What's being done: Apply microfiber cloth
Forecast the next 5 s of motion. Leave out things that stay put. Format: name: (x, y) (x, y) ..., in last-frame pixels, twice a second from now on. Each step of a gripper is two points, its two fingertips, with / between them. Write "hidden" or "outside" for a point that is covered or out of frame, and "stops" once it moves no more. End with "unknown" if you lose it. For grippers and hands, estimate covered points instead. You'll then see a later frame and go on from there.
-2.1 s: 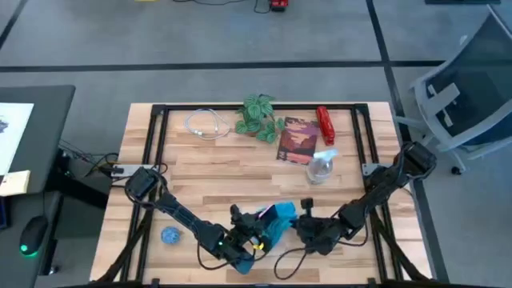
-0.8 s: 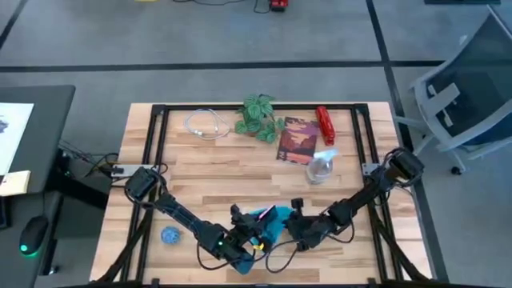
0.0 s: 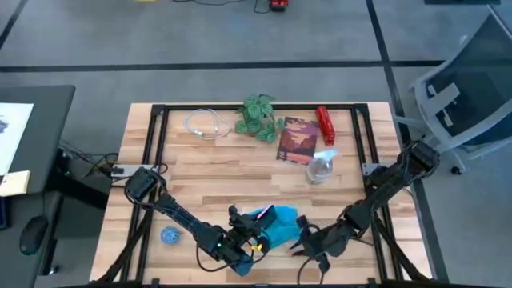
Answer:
right gripper: (290, 247)/(293, 254) (277, 239)/(281, 248) (278, 235)/(281, 240) (279, 233)/(281, 237) (288, 223)/(288, 230) (287, 219)/(287, 231) (280, 218)/(280, 227) (273, 217)/(273, 224) (272, 220)/(273, 227) (270, 222)/(271, 227) (278, 215)/(277, 221)

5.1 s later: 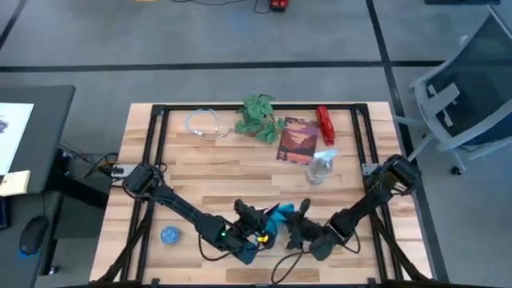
blue microfiber cloth: (272, 225) (273, 229) (283, 234) (290, 237) (291, 237) (291, 236) (292, 235) (293, 233) (293, 233) (291, 237) (288, 234)
smartphone in pink case: (267, 215) (266, 214) (268, 212) (271, 217) (282, 235) (283, 230) (285, 225) (286, 221) (286, 220) (286, 221) (279, 220)
left gripper: (265, 211)/(270, 217) (264, 210)/(269, 215) (267, 206)/(271, 212) (271, 210)/(275, 217) (283, 226)/(285, 233) (284, 222)/(286, 229) (284, 219)/(287, 225) (284, 216)/(287, 221) (284, 214)/(287, 220) (284, 214)/(287, 221) (277, 213)/(280, 220)
right gripper: (280, 213)/(279, 219) (275, 221)/(277, 226) (291, 232)/(294, 241) (314, 239)/(319, 253) (323, 244)/(329, 259) (311, 237)/(316, 248) (300, 229)/(302, 236) (291, 225)/(292, 229) (290, 225)/(291, 229) (294, 225)/(296, 229) (294, 228)/(296, 234)

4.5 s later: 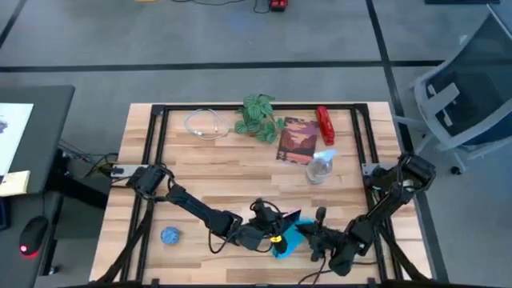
blue microfiber cloth: (291, 237) (288, 234) (285, 231) (282, 229) stops
smartphone in pink case: (286, 221) (279, 220) (271, 218) (271, 225) (281, 230) (287, 231) (287, 229) (287, 228) (288, 225) (288, 223) (290, 220)
left gripper: (284, 214)/(287, 221) (277, 213)/(280, 220) (269, 213)/(273, 219) (270, 217)/(274, 224) (281, 219)/(281, 226) (286, 218)/(284, 225) (286, 217)/(284, 224) (284, 218)/(283, 225) (282, 220)/(282, 227) stops
right gripper: (294, 225)/(296, 229) (294, 228)/(296, 234) (294, 230)/(297, 239) (305, 234)/(311, 247) (308, 226)/(312, 234) (303, 219)/(304, 223) (298, 219)/(299, 225) (298, 219)/(299, 225) (300, 217)/(301, 222) (302, 215)/(303, 220) (302, 213)/(303, 218)

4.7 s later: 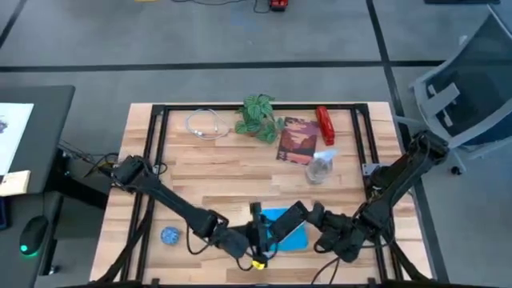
smartphone in pink case: (288, 222) (291, 218) (294, 215) (297, 214) (301, 222) (304, 231) (305, 237) (301, 233) (301, 227) (295, 231) (295, 231)
left gripper: (278, 224)/(280, 230) (282, 220)/(285, 225) (287, 215)/(289, 220) (291, 214)/(293, 218) (293, 222)/(294, 226) (294, 230)/(295, 235) (295, 235)/(296, 241) (293, 228)/(296, 236) stops
right gripper: (302, 214)/(304, 218) (301, 212)/(303, 218) (300, 210)/(302, 217) (299, 210)/(302, 217) (303, 219)/(308, 225) (307, 227)/(314, 232) (308, 233)/(316, 238) (300, 229)/(306, 234) (304, 218)/(307, 225) (325, 190)/(327, 208) (329, 168)/(329, 187)

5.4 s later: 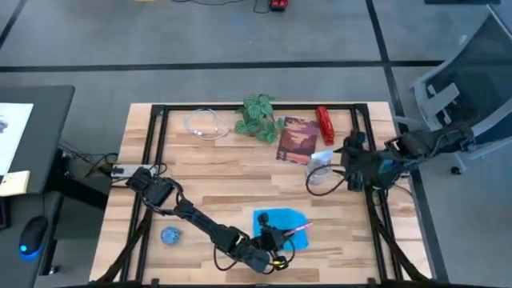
blue microfiber cloth: (281, 229) (281, 229) (281, 228) (275, 221) (270, 216) stops
smartphone in pink case: (295, 230) (293, 227) (290, 222) (281, 213) (274, 205) stops
clear spray bottle: (319, 167) (315, 167) (311, 167) (314, 180) (316, 194) (318, 216) (316, 234) (315, 237) (313, 239) (311, 241) (310, 242)
left gripper: (292, 230)/(294, 234) (290, 226)/(293, 231) (287, 222)/(290, 226) (277, 213)/(281, 218) (270, 206)/(274, 210) stops
right gripper: (333, 151)/(331, 170) (325, 147)/(327, 165) (316, 142)/(323, 162) (316, 151)/(322, 172) (317, 165)/(322, 186) (327, 202)/(326, 214) (326, 215)/(329, 236) (329, 221)/(333, 243) (324, 222)/(332, 243) (316, 223)/(329, 243) (309, 224)/(326, 244)

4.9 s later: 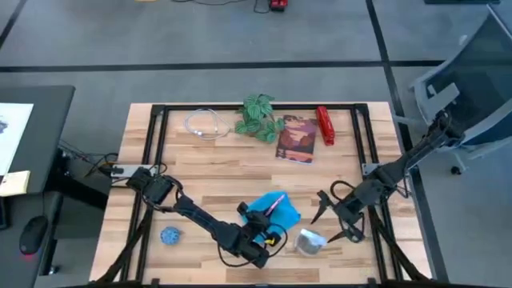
smartphone in pink case: (274, 206) (278, 213) (283, 217) (282, 217) (279, 216) (278, 216) (279, 217) (280, 217) (281, 215) (280, 213) (277, 213)
clear spray bottle: (310, 242) (310, 242) (310, 242) (310, 242) (309, 242) (308, 241) (311, 229) (313, 216) (316, 200) (321, 188) (323, 184)
left gripper: (270, 208)/(274, 212) (274, 214)/(279, 218) (280, 219)/(285, 223) (280, 218)/(284, 222) (277, 216)/(282, 220) (275, 216)/(280, 220) (276, 217)/(281, 221) (277, 218)/(281, 222) (276, 216)/(280, 220) (275, 215)/(279, 219) (271, 214)/(275, 218)
right gripper: (310, 223)/(327, 242) (302, 227)/(320, 248) (296, 230)/(315, 253) (292, 232)/(310, 255) (290, 232)/(305, 255) (290, 232)/(302, 254) (299, 219)/(304, 242) (307, 204)/(309, 227) (315, 187)/(316, 207) (323, 171)/(322, 192) (329, 166)/(329, 188)

